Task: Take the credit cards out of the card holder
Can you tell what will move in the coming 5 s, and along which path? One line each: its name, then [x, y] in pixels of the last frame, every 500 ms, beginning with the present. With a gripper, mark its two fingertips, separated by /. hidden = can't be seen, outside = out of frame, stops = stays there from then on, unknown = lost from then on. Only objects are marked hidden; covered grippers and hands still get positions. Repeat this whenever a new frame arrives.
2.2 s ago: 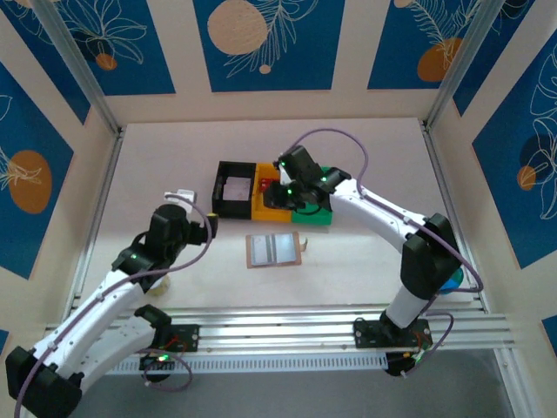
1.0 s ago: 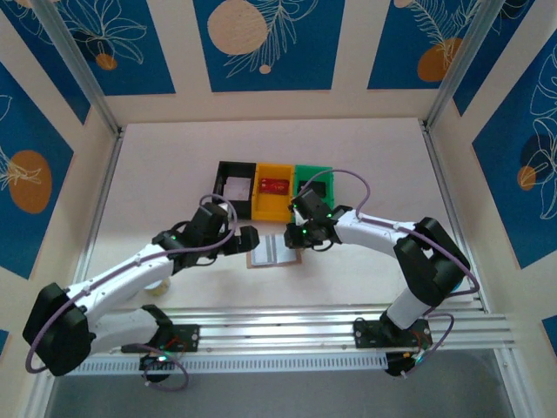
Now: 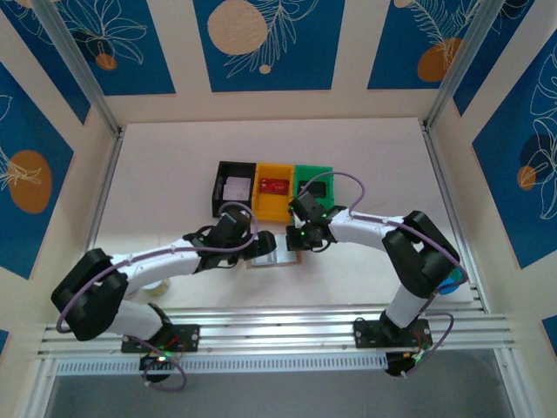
robot's left gripper: [248, 252]/[272, 244] [254, 254]/[277, 247] [257, 253]/[278, 246] [260, 251]/[279, 245] [264, 250]/[281, 244] [266, 249]/[283, 243] [268, 248]/[284, 242] [270, 246]/[286, 240] [274, 244]/[290, 237] [281, 242]/[296, 236] [286, 239]/[302, 233]
robot's right gripper: [291, 244]/[291, 244] [290, 244]/[291, 243] [290, 243]/[290, 243] [289, 243]/[290, 243] [289, 243]/[290, 243] [290, 243]/[291, 243] [291, 242]/[292, 242] [292, 241]/[293, 241] [295, 238]/[295, 238] [300, 236]/[301, 236] [305, 233]/[306, 233]

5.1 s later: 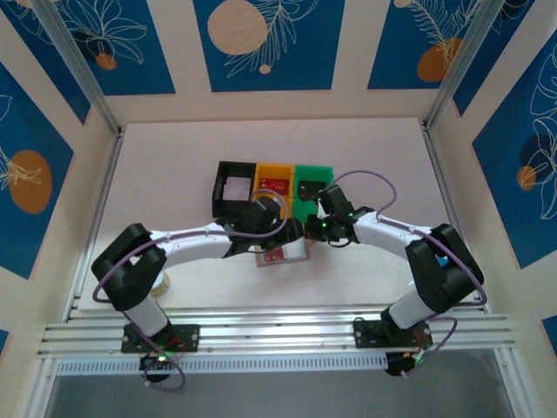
robot's left gripper: [287, 239]/[302, 233] [287, 240]/[302, 234] [285, 241]/[299, 236] [280, 242]/[293, 238] [270, 245]/[282, 242] [273, 241]/[284, 239] [276, 242]/[285, 240] stops
robot's right gripper: [305, 232]/[306, 232] [303, 233]/[303, 233] [299, 237]/[300, 237] [293, 237]/[294, 237] [293, 233]/[294, 233] [295, 234]/[295, 234] stops

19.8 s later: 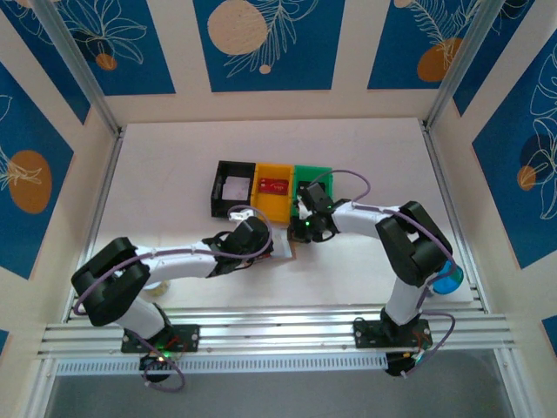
red credit card: [262, 244] [264, 247] [265, 248] [263, 248] [262, 248] [262, 248] [262, 248] [261, 248] [258, 247] [253, 249] [248, 251]
robot's left gripper: [269, 239]/[269, 239] [272, 242]/[272, 242] [273, 244]/[273, 244] [270, 244]/[271, 244] [269, 243]/[269, 243] [269, 243]/[269, 243] [268, 243]/[270, 242] [269, 242]/[269, 242] [268, 237]/[269, 237] [267, 238]/[267, 238] [257, 243]/[257, 243]

